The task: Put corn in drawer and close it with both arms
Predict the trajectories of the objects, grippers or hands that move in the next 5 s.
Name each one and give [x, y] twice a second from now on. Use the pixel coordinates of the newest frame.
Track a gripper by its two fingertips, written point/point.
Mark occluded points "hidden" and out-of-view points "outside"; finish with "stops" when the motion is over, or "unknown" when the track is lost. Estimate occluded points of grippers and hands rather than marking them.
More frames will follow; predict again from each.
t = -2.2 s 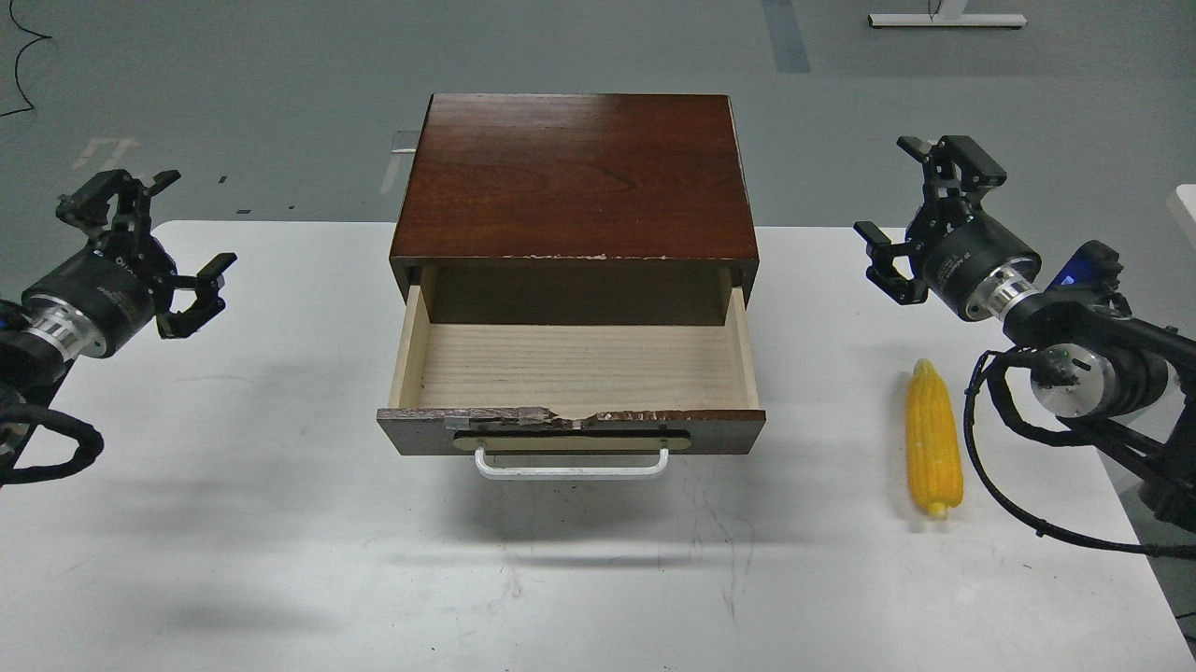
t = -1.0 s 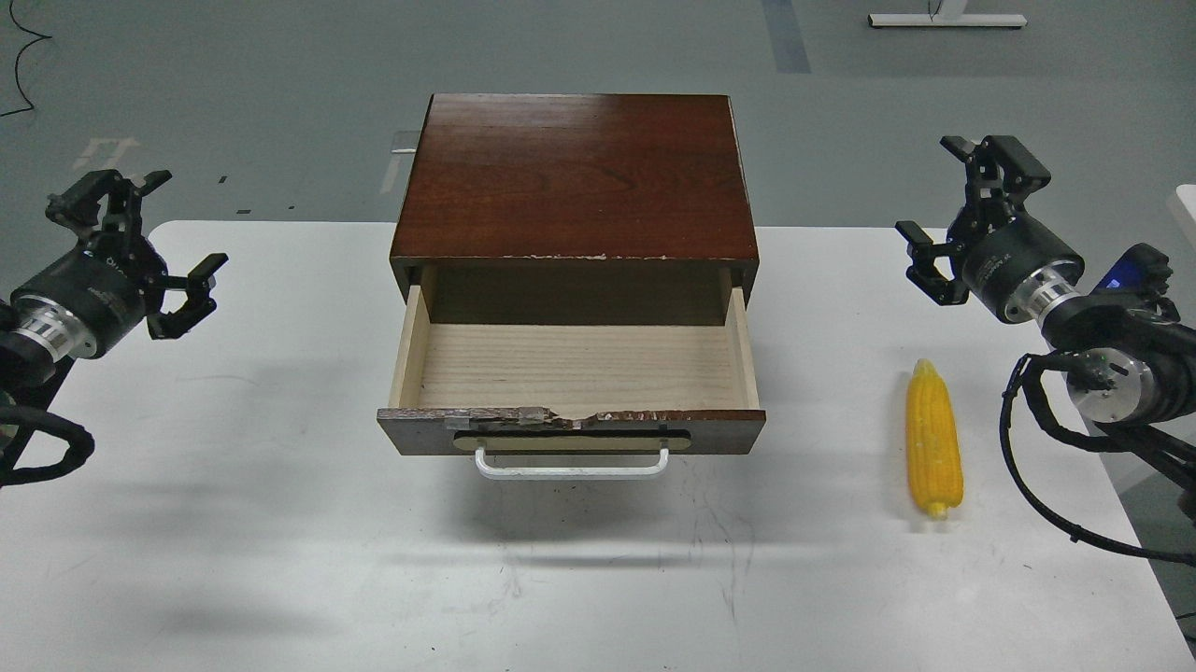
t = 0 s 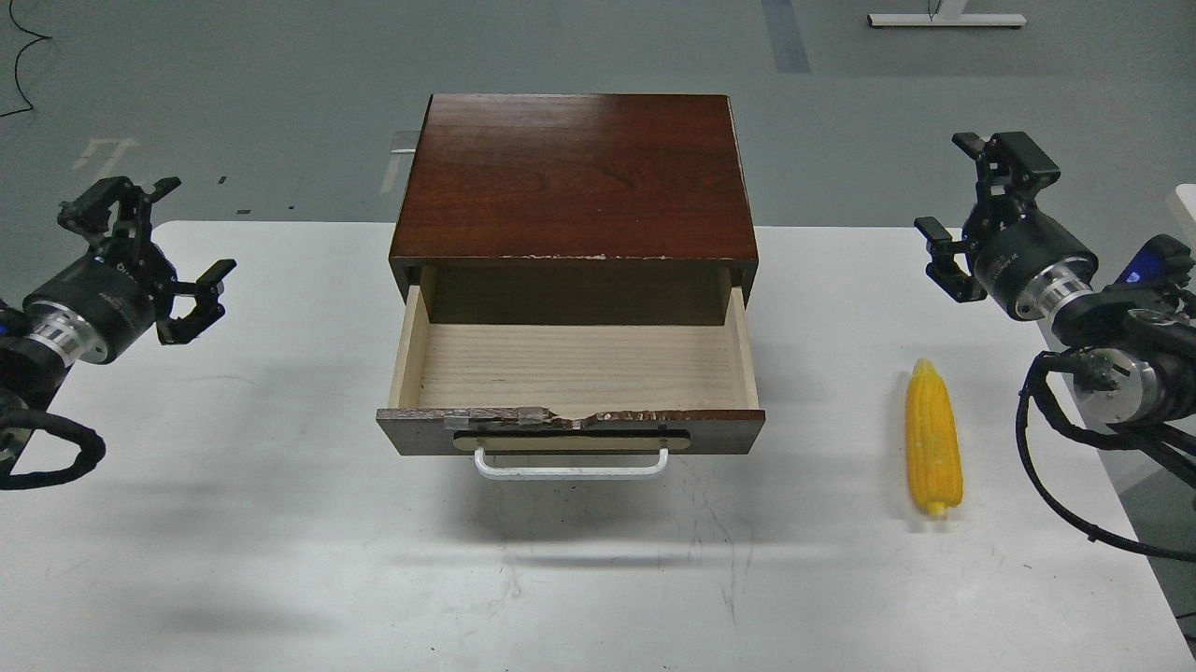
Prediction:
yellow corn cob: [934, 439] [934, 439] [934, 439] [920, 447] [924, 385] [873, 204] [628, 155] [532, 296] [526, 347] stops
robot's left gripper: [159, 168]/[215, 242] [158, 175]/[214, 249] [168, 177]/[223, 251] [164, 205]/[217, 276] [153, 214]/[206, 285] [151, 215]/[204, 286] [133, 213]/[187, 285] [129, 220]/[183, 291] [122, 217]/[177, 289] [120, 206]/[175, 279] [137, 104]/[148, 171]
robot's right gripper: [969, 124]/[930, 203] [1126, 85]/[1085, 169] [960, 307]/[1006, 347] [877, 380]/[918, 400] [893, 398]/[893, 398] [935, 21]/[935, 21] [548, 164]/[548, 164] [504, 324]/[506, 215] [466, 259]/[492, 157] outside [1015, 127]/[967, 201]

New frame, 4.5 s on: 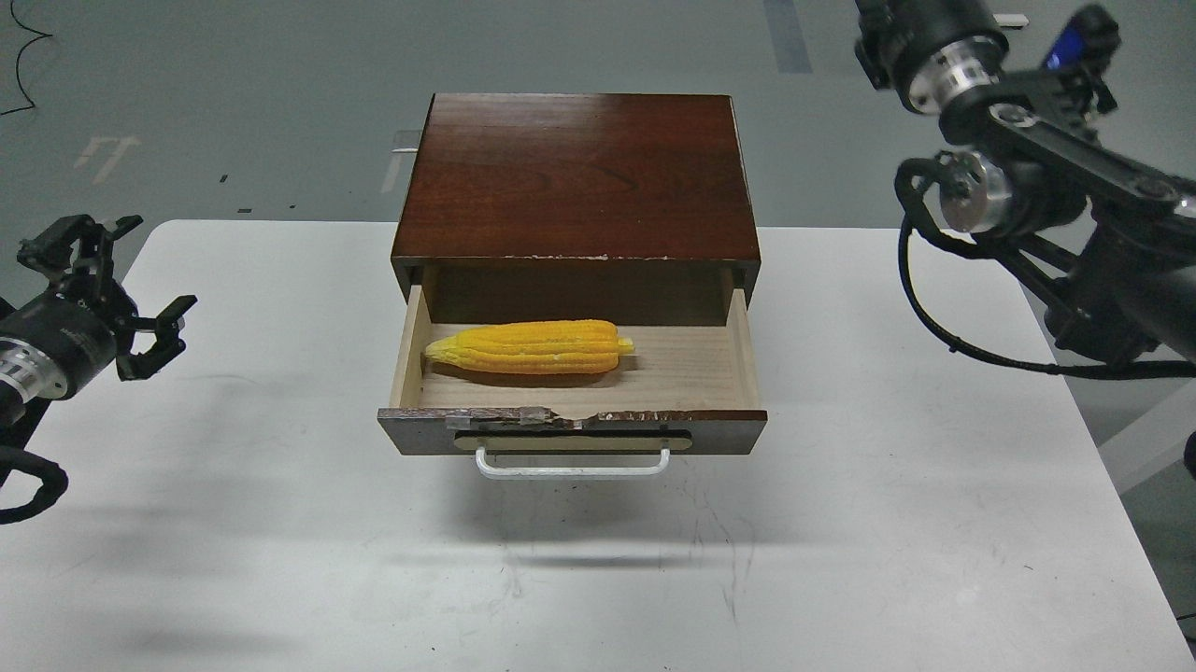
robot's left gripper: [119, 205]/[175, 278] [159, 110]/[161, 169] [382, 301]/[382, 301] [434, 343]/[434, 343] [454, 475]/[454, 475] [519, 521]/[519, 521] [540, 517]/[540, 517] [556, 501]/[556, 501] [557, 489]/[557, 489] [571, 464]/[571, 464] [575, 448]/[575, 448]
robot's right gripper: outside [1018, 130]/[970, 204] [1021, 179]/[977, 249] [1028, 188]/[985, 257] [1015, 181]/[973, 250] [1005, 177]/[965, 247] [997, 184]/[959, 253] stops

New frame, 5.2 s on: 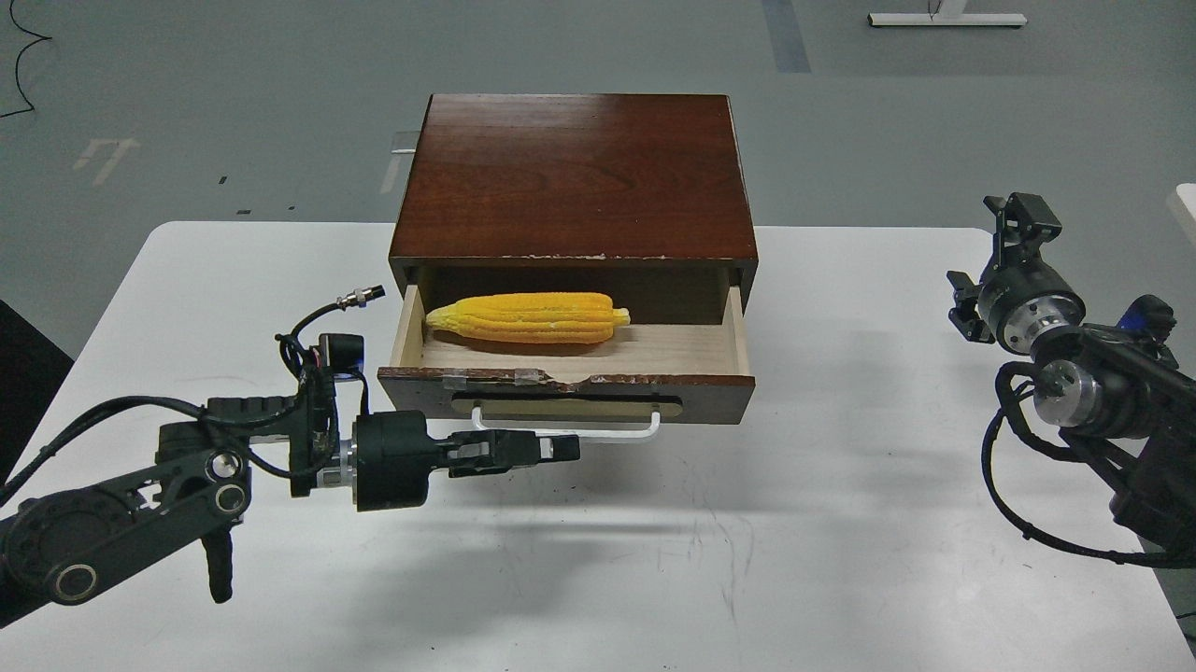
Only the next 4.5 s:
yellow corn cob: [529, 317] [531, 312] [531, 294] [532, 277] [533, 271] hidden hidden hidden hidden hidden
wooden drawer with white handle: [568, 340] [570, 330] [570, 317] [570, 303] [570, 291] [571, 282] [572, 272] [572, 266] stops
robot's left gripper: [580, 433]/[580, 433] [590, 419]/[590, 419] [601, 394]/[601, 394] [621, 373]/[621, 373] [633, 360]/[633, 360] [629, 342]/[629, 342] [627, 330]/[627, 330] [627, 320]/[625, 322] [629, 306]/[621, 311] [611, 241]/[597, 283]

